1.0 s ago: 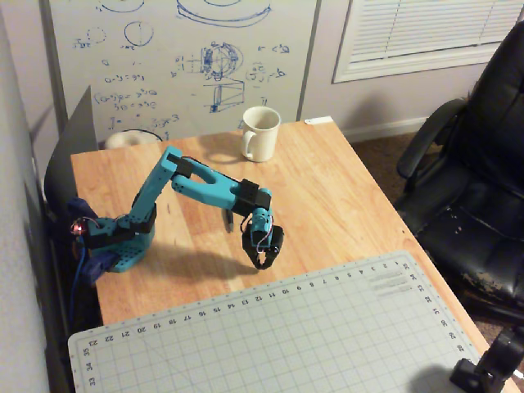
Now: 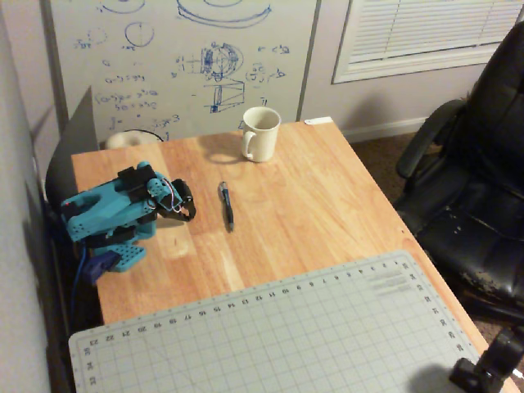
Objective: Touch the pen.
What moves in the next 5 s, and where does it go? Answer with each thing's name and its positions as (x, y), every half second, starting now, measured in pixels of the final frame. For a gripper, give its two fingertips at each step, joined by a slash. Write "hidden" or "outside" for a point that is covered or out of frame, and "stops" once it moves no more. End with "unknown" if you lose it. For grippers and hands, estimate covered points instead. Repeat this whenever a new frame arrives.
black gripper: (188, 220)/(192, 219) (187, 221)/(192, 219) (188, 220)/(192, 219) (199, 188)/(202, 186) (223, 192)/(228, 190) (224, 204)/(229, 203) (225, 212)/(229, 211) (225, 211)/(232, 211) stops

